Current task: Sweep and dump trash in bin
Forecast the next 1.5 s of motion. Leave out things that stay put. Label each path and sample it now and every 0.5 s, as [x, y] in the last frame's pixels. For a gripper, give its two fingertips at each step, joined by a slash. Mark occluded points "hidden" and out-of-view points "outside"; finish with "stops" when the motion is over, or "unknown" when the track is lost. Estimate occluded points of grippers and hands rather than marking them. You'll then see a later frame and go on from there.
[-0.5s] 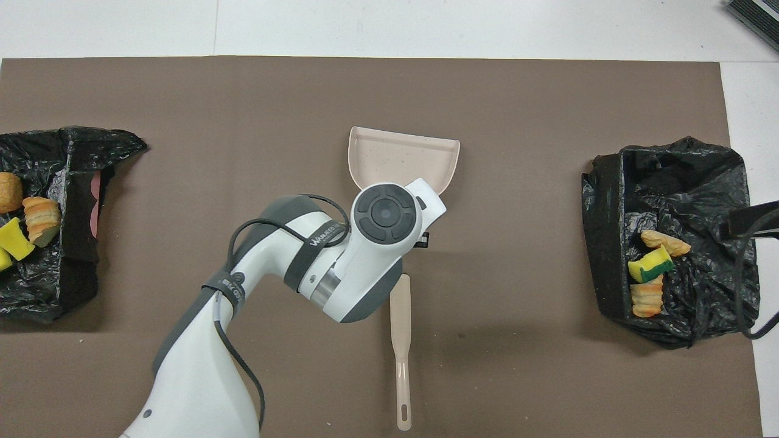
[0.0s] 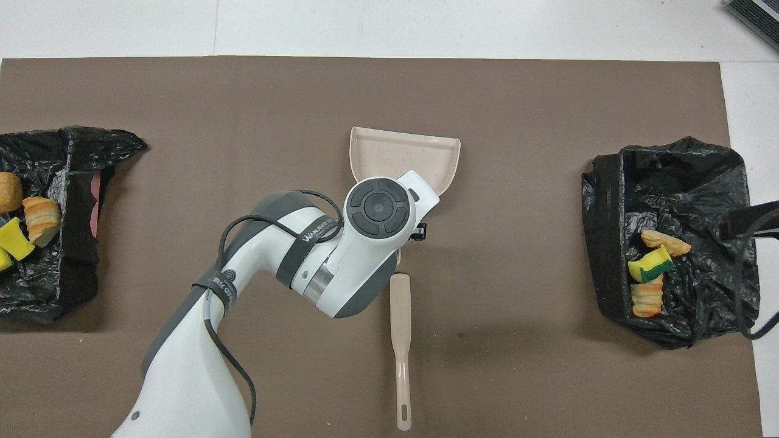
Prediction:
robot's left gripper: [380, 223]/[332, 223] [282, 178]/[230, 183] [163, 167]/[107, 168] [115, 202]/[52, 203]

